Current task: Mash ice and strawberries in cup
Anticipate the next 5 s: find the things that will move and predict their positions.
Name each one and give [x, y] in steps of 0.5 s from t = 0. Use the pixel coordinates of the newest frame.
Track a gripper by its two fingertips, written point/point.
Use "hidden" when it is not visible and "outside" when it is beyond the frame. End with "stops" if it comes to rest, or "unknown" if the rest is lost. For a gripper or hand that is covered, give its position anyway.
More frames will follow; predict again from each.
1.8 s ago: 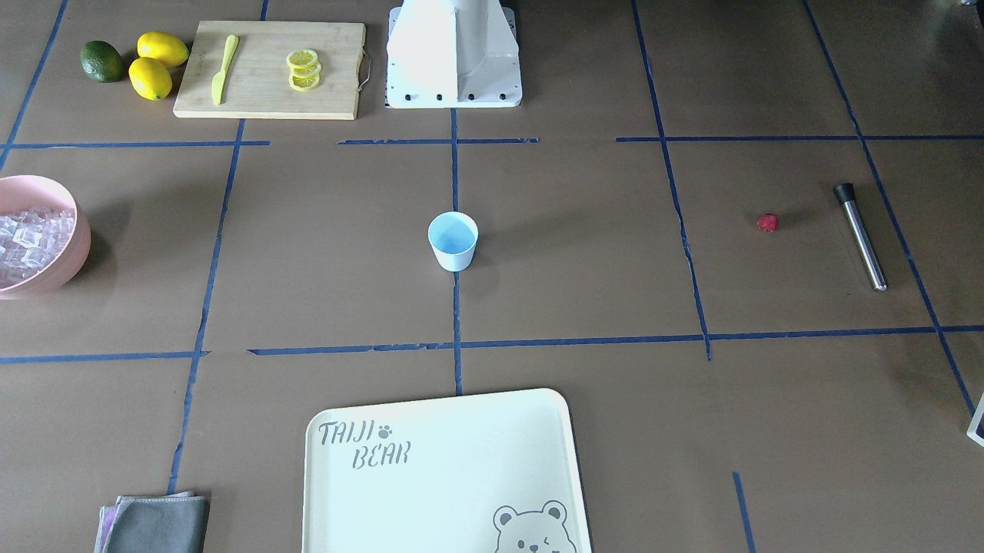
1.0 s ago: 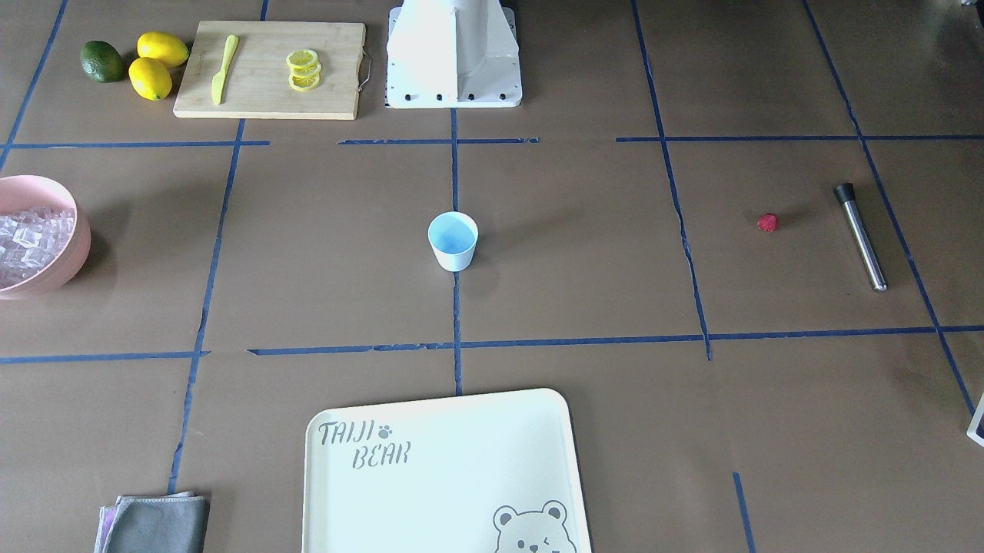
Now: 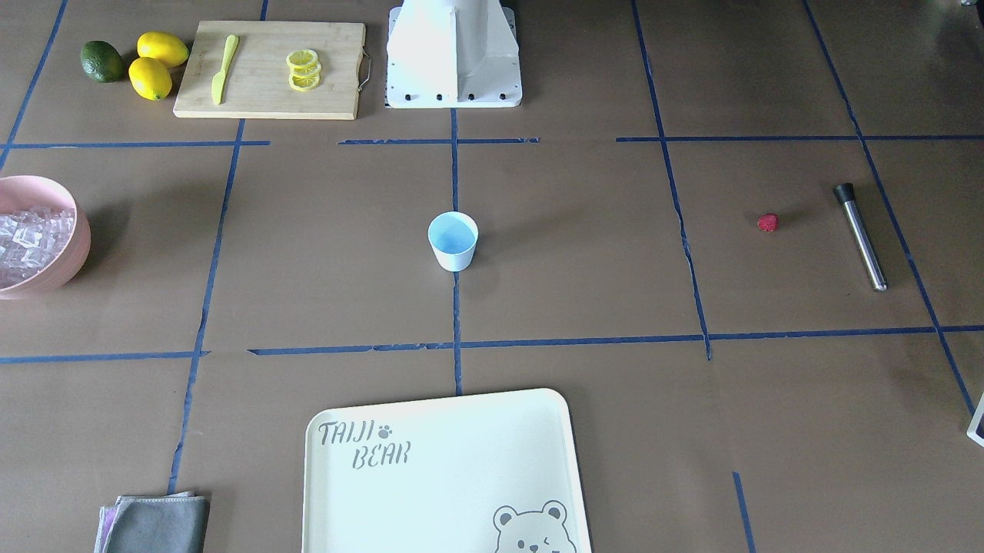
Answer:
clear ice cube: [6, 226] [6, 226] [6, 226] [6, 226] [6, 225] [5, 225] [29, 225] [157, 230] [285, 235] [402, 221] [453, 218]
robot's right gripper: [6, 211]/outside [12, 205]/outside [16, 212]/outside [15, 217]/outside [12, 222]/outside [4, 223]/outside outside [75, 226]/[57, 229] [299, 235]/[284, 237] [452, 218]/[437, 218] [467, 220]/[453, 220]

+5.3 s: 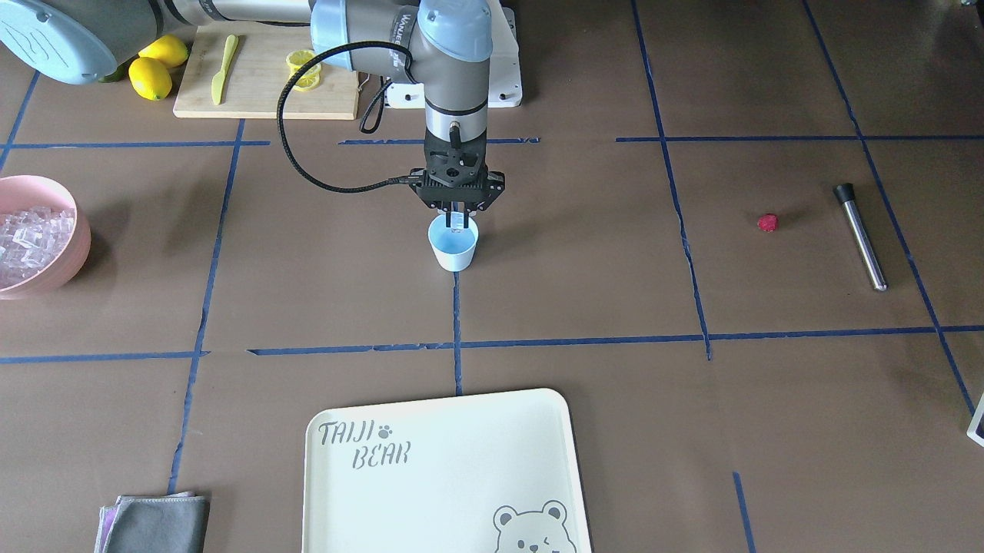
clear ice cube: [26, 238] [26, 238] [26, 238] [26, 238] [26, 238] [26, 238] [26, 238] [26, 238] [26, 238] [26, 238] [65, 239]
robot's right gripper: [462, 226]/[449, 225] [470, 229]/[435, 227] [466, 236]/[406, 235] [325, 242]/[257, 249] [145, 226]/[71, 240] [55, 215]/outside [29, 225]/outside [23, 231]/outside [34, 231]/outside [35, 232]/[1, 239] [27, 235]/[12, 239]

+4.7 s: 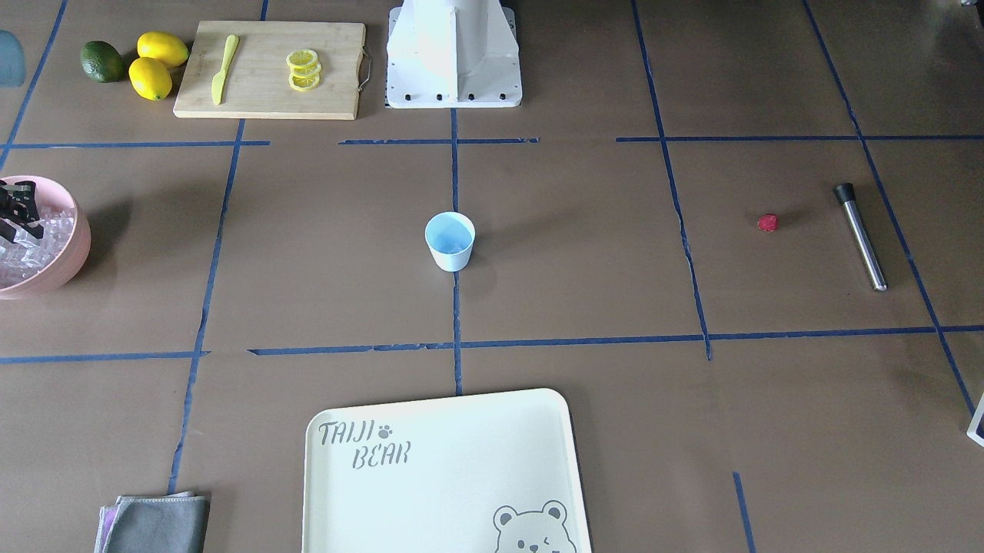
clear ice cube: [26, 238] [90, 239] [155, 240] [219, 241] [308, 233] [399, 225] [448, 233] [449, 249] stops
robot's right gripper: [33, 233]/[4, 239] [29, 235]/[13, 238] [75, 238]/[58, 242] [276, 237]/[261, 239] [421, 226]/[406, 226] [456, 223]/[442, 222] [461, 226]/[432, 225] [473, 224]/[415, 222] [396, 240]/[333, 243] [179, 246]/[104, 261] [36, 235]/outside

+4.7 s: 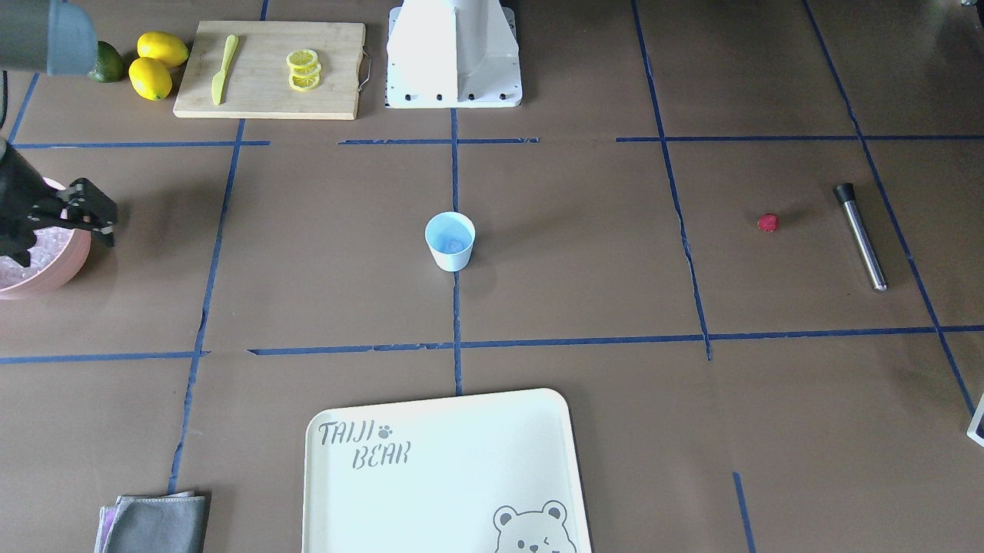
clear ice cube: hidden hidden [5, 250] [5, 250] [4, 251] [3, 252] [76, 251] [149, 250] [226, 247] [316, 240] [406, 234]
robot's right gripper: [102, 242]/[24, 260] [13, 237]/outside outside outside [5, 243]/outside outside outside [45, 249]/[27, 252] [267, 243]/[251, 244] [423, 227]/[409, 226] [456, 218]/[442, 217]

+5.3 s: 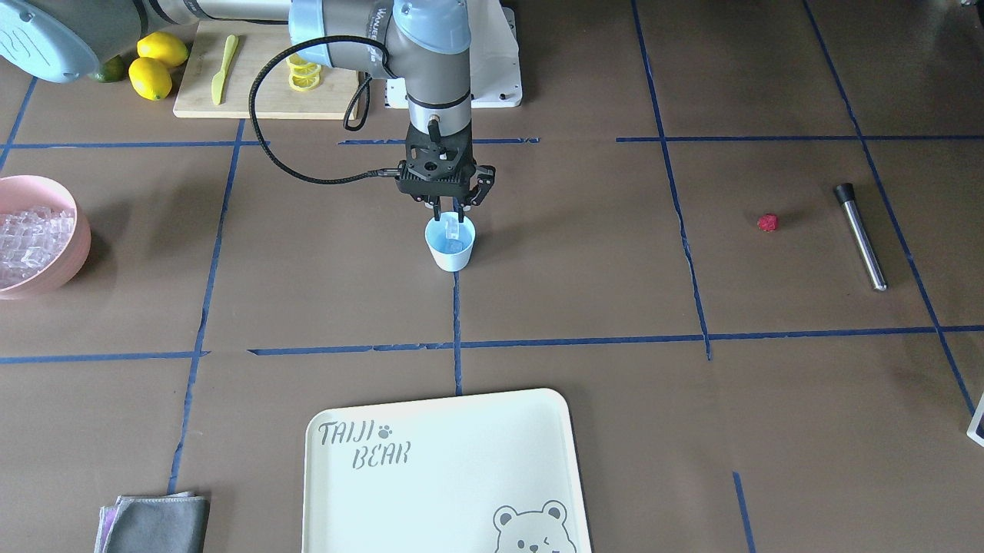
robot's left gripper: outside outside outside outside outside [968, 205]/[911, 195] [871, 214]/[819, 210] [825, 226]/[775, 223] [803, 229]/[755, 225] [796, 233]/[749, 230] [790, 231]/[745, 227]
robot's right gripper: [460, 221]/[437, 220] [465, 227]/[408, 225] [324, 263]/[254, 269] [70, 254]/outside outside outside stops

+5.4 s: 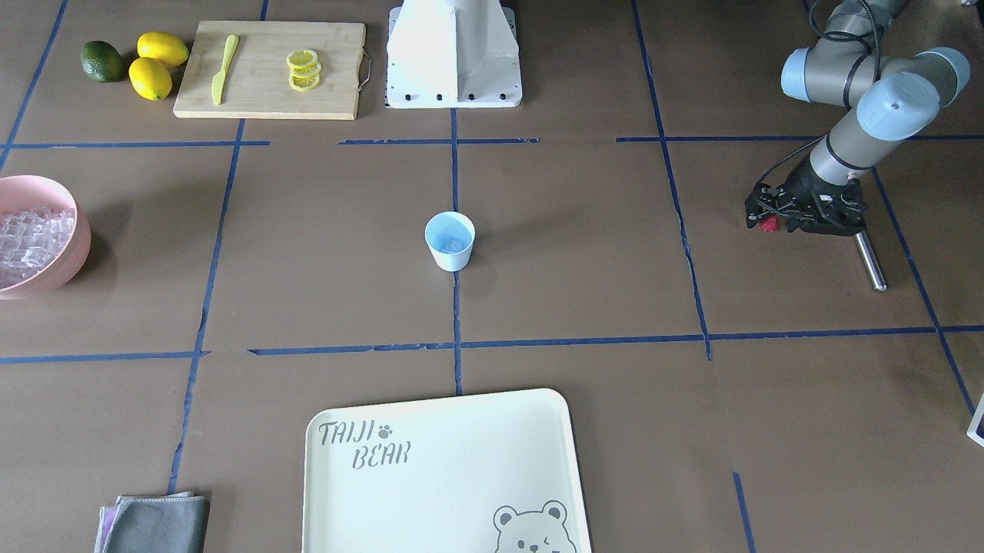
red strawberry: [767, 223] [767, 223] [748, 220] [663, 226] [578, 233] hidden hidden hidden [458, 246] stops
robot's left gripper: [787, 229]/[745, 225] [771, 229]/[755, 228] [754, 226]/[738, 224] [692, 248]/[675, 248] [587, 243]/[568, 246] [477, 231]/[457, 235] [457, 227]/[437, 231] [481, 221]/[427, 231] [604, 235]/[547, 236] [828, 250]/[768, 243] outside/[948, 224]

